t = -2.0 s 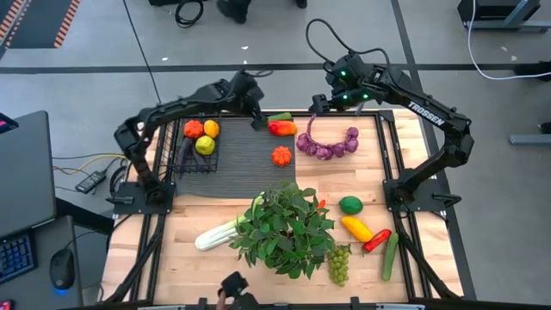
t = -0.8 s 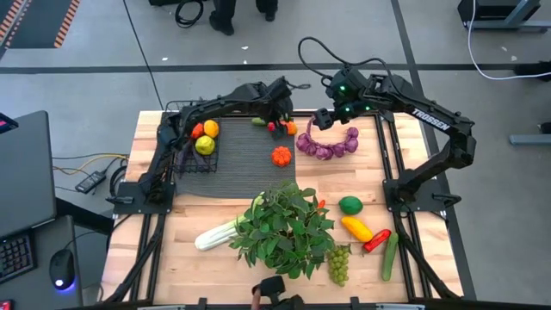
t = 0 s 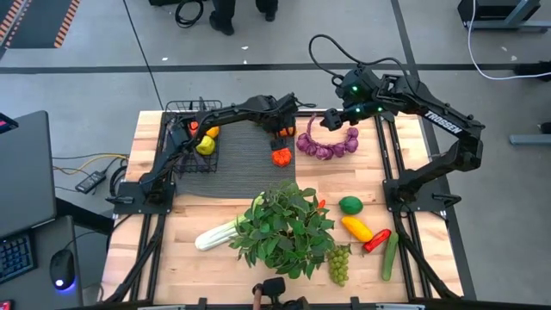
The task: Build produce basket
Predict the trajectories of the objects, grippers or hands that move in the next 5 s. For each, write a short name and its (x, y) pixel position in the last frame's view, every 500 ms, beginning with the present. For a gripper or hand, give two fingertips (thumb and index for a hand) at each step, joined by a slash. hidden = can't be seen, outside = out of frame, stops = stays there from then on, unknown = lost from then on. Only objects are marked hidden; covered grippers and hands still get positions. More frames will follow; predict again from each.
red-orange bell pepper: (282, 128) (284, 128) (284, 128) (283, 128) (281, 129) (279, 130) (273, 126) (247, 107) (214, 108) (209, 116) (209, 122)
human hand: (263, 306)/(258, 288) (262, 306)/(257, 288) (264, 306)/(258, 288) (265, 306)/(260, 289) (263, 307)/(257, 295) (258, 308)/(253, 301) outside outside outside outside outside
robot's left gripper: (276, 123)/(280, 141) (275, 121)/(280, 138) (276, 125)/(281, 142) (277, 124)/(285, 140) (278, 128)/(283, 138) (272, 132)/(277, 141) (263, 128)/(268, 139) (237, 110)/(244, 120) (200, 116)/(211, 124) (190, 124)/(206, 134) (208, 106)/(225, 118)

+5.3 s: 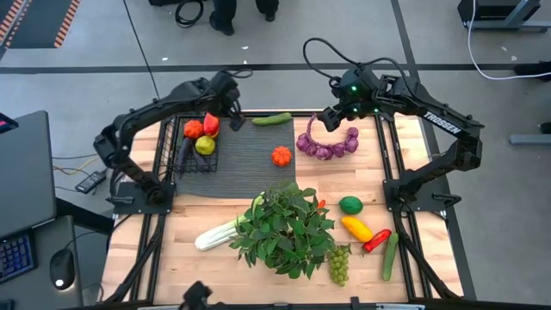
green cucumber: (272, 119) (272, 119) (272, 119) (272, 119) (273, 120) (273, 121) (273, 121) (267, 117) (249, 108) (221, 90) (200, 84)
human hand: outside (216, 305)/(210, 289) (223, 299)/(219, 281) (224, 295)/(222, 276) (226, 296)/(227, 277) (227, 297)/(231, 280) (219, 302)/(227, 288) (215, 305)/(223, 292) outside outside outside
robot's left gripper: (227, 106)/(242, 119) (243, 113)/(253, 128) (248, 116)/(257, 132) (251, 116)/(260, 131) (255, 120)/(261, 136) (258, 124)/(262, 135) (259, 127)/(259, 130) (250, 124)/(251, 126) (235, 114)/(237, 116) (205, 106)/(208, 108) (192, 105)/(196, 105)

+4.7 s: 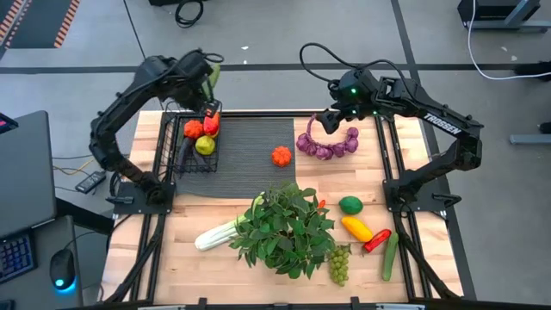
green cucumber: (209, 84) (194, 84) (183, 119) (191, 141) (191, 148) stops
robot's left gripper: (196, 104)/(200, 105) (189, 107)/(193, 107) (173, 141)/(177, 142) (175, 143)/(190, 144) (217, 121)/(228, 122) (235, 144)/(241, 149) (225, 174)/(231, 182) (228, 176)/(235, 181) (230, 177)/(238, 181) (235, 177)/(243, 181) (237, 174)/(245, 179)
robot's right gripper: (316, 119)/(330, 108) (309, 132)/(319, 119) (310, 144)/(317, 129) (318, 147)/(327, 132) (325, 177)/(330, 160) (327, 203)/(327, 185) (323, 221)/(317, 201) (328, 220)/(322, 201) (324, 219)/(320, 201) (319, 216)/(317, 207) (329, 210)/(328, 206)

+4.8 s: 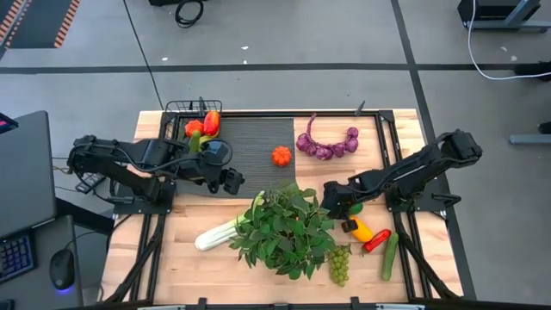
orange carrot: hidden (307, 187) (293, 148) (285, 119) (285, 101) (285, 102) (271, 110) (203, 119) (179, 121) (188, 132) (188, 132)
robot's left gripper: (236, 177)/(245, 181) (240, 158)/(246, 165) (247, 125)/(254, 130) (251, 108)/(260, 109) (278, 101)/(288, 99) (280, 96)/(288, 95) (267, 99)/(273, 100) (203, 106)/(211, 109) (177, 110)/(187, 112) (182, 116)/(197, 118) (227, 111)/(238, 114)
robot's right gripper: (329, 216)/(328, 214) (326, 191)/(327, 188) (306, 165)/(308, 162) (290, 132)/(292, 131) (289, 121)/(290, 119) (289, 123)/(290, 122) (291, 142)/(296, 139) (297, 155)/(302, 151) (297, 155)/(302, 151) (300, 165)/(305, 161) (335, 188)/(344, 183)

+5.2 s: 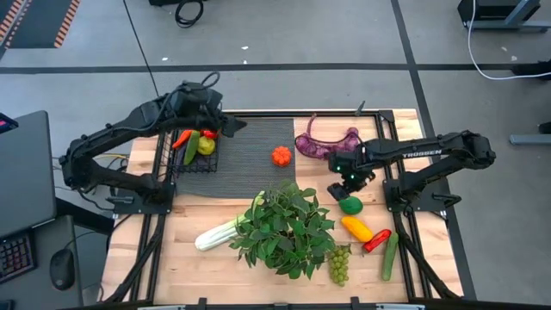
yellow mango: (356, 228) (359, 227) (362, 226) (365, 225) (366, 224) (367, 224) (364, 222) (348, 200) (326, 167) (313, 137) (303, 119)
robot's left gripper: (237, 120)/(247, 124) (244, 136)/(252, 142) (244, 135)/(252, 141) (244, 136)/(252, 142) (244, 136)/(253, 141) (245, 138)/(253, 144) (246, 138)/(254, 142) (254, 126)/(260, 129) (254, 122)/(260, 124) (255, 112)/(264, 112) (277, 112)/(285, 120)
robot's right gripper: (338, 200)/(347, 195) (344, 224)/(359, 217) (350, 231)/(363, 219) (356, 231)/(368, 218) (358, 228)/(370, 216) (363, 232)/(374, 221) (362, 236)/(370, 228) (339, 210)/(348, 203) (315, 169)/(323, 164) (304, 138)/(312, 135) (295, 113)/(301, 112)

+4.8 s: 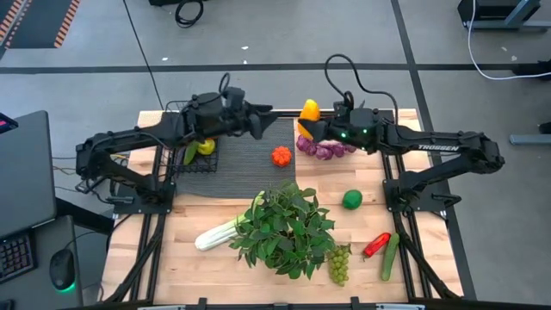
yellow mango: (308, 119) (295, 119) (287, 121) (282, 122) (282, 122) (281, 126) (280, 129) (279, 131) (269, 128) (241, 126) (207, 133)
robot's left gripper: (273, 107)/(281, 113) (277, 110)/(284, 121) (269, 96)/(278, 103) (276, 107)/(285, 113) (281, 112)/(291, 119) (275, 114)/(286, 126) (275, 113)/(288, 122) (278, 119)/(289, 128) (275, 121)/(282, 127) (239, 113)/(249, 119) (199, 122)/(212, 126)
robot's right gripper: (299, 120)/(306, 118) (287, 112)/(293, 111) (273, 131)/(278, 126) (273, 125)/(278, 120) (273, 124)/(278, 120) (272, 131)/(277, 126) (270, 134)/(274, 129) (270, 136)/(274, 130) (270, 140)/(275, 133) (271, 153)/(278, 145) (272, 156)/(278, 148)

